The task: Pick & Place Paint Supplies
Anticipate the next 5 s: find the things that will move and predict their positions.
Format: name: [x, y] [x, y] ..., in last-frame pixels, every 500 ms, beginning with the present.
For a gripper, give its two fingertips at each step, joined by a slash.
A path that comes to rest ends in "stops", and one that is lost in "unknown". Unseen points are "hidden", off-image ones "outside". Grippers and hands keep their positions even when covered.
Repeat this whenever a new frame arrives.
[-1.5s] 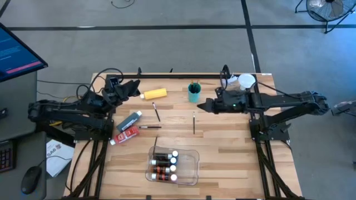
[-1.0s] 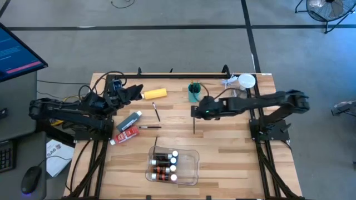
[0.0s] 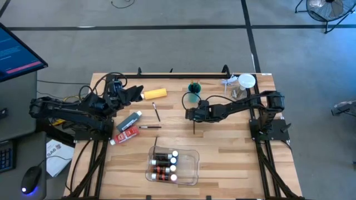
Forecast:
thin black paintbrush: [194, 123] [194, 123] [193, 124] [192, 125] [191, 128] stops
robot's right gripper: [193, 114]/[197, 114] [192, 110]/[195, 111] [191, 111]/[195, 111] [189, 115]/[193, 115] [178, 125]/[180, 122] [185, 130]/[186, 126] [180, 132]/[180, 127] [177, 126]/[177, 122] [181, 131]/[181, 127] [179, 130]/[179, 126] [182, 131]/[182, 127]

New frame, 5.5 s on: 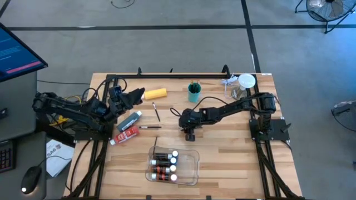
thin black paintbrush: [191, 128] [191, 128] [191, 128] [191, 128] [191, 128] [190, 128] [180, 116] [178, 71] [193, 72] [194, 78] [194, 81]
robot's left gripper: [143, 89]/[141, 90] [143, 90]/[141, 90] [143, 90]/[141, 90] [143, 91]/[141, 91] [143, 92]/[141, 93] [143, 92]/[140, 92] [143, 91]/[141, 92] [144, 91]/[141, 92] [144, 91]/[141, 92] [144, 91]/[141, 90] [149, 95]/[146, 95]
robot's right gripper: [181, 131]/[181, 126] [181, 131]/[181, 126] [181, 131]/[181, 127] [181, 131]/[181, 127] [182, 131]/[182, 128] [182, 129]/[182, 129] [167, 116]/[167, 116] [168, 64]/[168, 64] [191, 61]/[191, 61] [192, 68]/[192, 68] [191, 68]/[191, 68]

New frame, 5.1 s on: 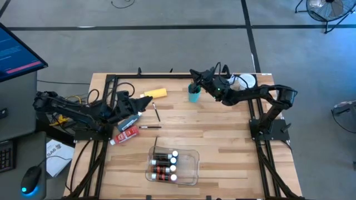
thin black paintbrush: [194, 81] [196, 84] [197, 85] [197, 87] [197, 88] hidden hidden hidden [197, 89] stops
robot's left gripper: [151, 98]/[150, 98] [157, 103]/[155, 103] [157, 103]/[155, 103] [157, 102]/[155, 102] [147, 93]/[144, 93] [137, 89]/[133, 91] [127, 99]/[122, 101] [140, 107]/[138, 109] [145, 114]/[145, 116] [144, 108]/[145, 110] [146, 108]/[148, 109]
robot's right gripper: [190, 70]/[190, 70] [194, 74]/[194, 74] [194, 74]/[195, 73] [194, 72]/[197, 70] [198, 70]/[200, 68] [185, 77]/[187, 74] [162, 92]/[164, 90] [152, 104]/[154, 102] [153, 113]/[155, 111] [157, 108]/[159, 107] [157, 110]/[159, 108]

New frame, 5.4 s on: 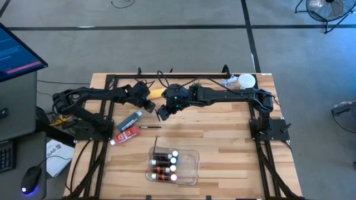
black paintbrush with silver ferrule: [156, 112] [158, 113] [161, 115] hidden [170, 117] stops
robot's left gripper: [150, 105]/[152, 106] [157, 108]/[159, 110] [163, 122]/[164, 123] [164, 120]/[165, 121] [157, 109]/[158, 111] [154, 106]/[154, 107] [148, 116]/[149, 118] [156, 118]/[157, 120] [169, 112]/[171, 115] [143, 121]/[143, 124] [141, 125]/[141, 128]
robot's right gripper: [157, 113]/[159, 112] [158, 116]/[160, 114] [159, 116]/[161, 114] [167, 119]/[169, 118] [170, 116]/[173, 116] [165, 121]/[168, 121] [160, 119]/[162, 119] [161, 109]/[163, 108] [169, 103]/[171, 102] [173, 112]/[175, 110] [174, 117]/[176, 115]

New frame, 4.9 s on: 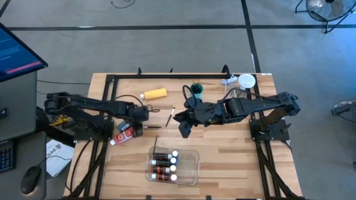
black paintbrush with silver ferrule: [150, 127] [151, 128] [174, 132] [179, 133] stops
robot's left gripper: [141, 124]/[141, 127] [143, 130]/[143, 132] [163, 129]/[163, 130] [164, 131]/[164, 131] [158, 145]/[158, 145] [157, 141]/[157, 142] [156, 145]/[156, 145] [152, 146]/[153, 146] [156, 139]/[156, 139] [145, 149]/[145, 149] [145, 155]/[145, 155]
robot's right gripper: [174, 117]/[175, 115] [176, 119]/[177, 117] [179, 121]/[180, 119] [183, 117]/[184, 115] [184, 113]/[185, 111] stops

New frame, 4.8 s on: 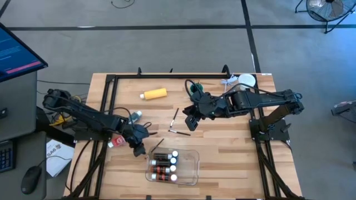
thin black paintbrush: [155, 148] [155, 148] [155, 148] [160, 139] [164, 131] stops
robot's left gripper: [144, 154]/[144, 154] [146, 160]/[146, 160] [147, 158]/[147, 158] [155, 137]/[155, 137] [162, 127]/[162, 127] [157, 118]/[157, 118] [148, 115]/[148, 115] [143, 122]/[143, 122] stops
robot's right gripper: [183, 111]/[185, 109] [182, 110]/[183, 108] [182, 110]/[183, 108] [182, 111]/[183, 109] [182, 110]/[183, 108] [176, 110]/[178, 108] [165, 122]/[167, 121] [157, 124]/[159, 123] [157, 124]/[160, 121] [156, 125]/[158, 123] [153, 123]/[156, 120]

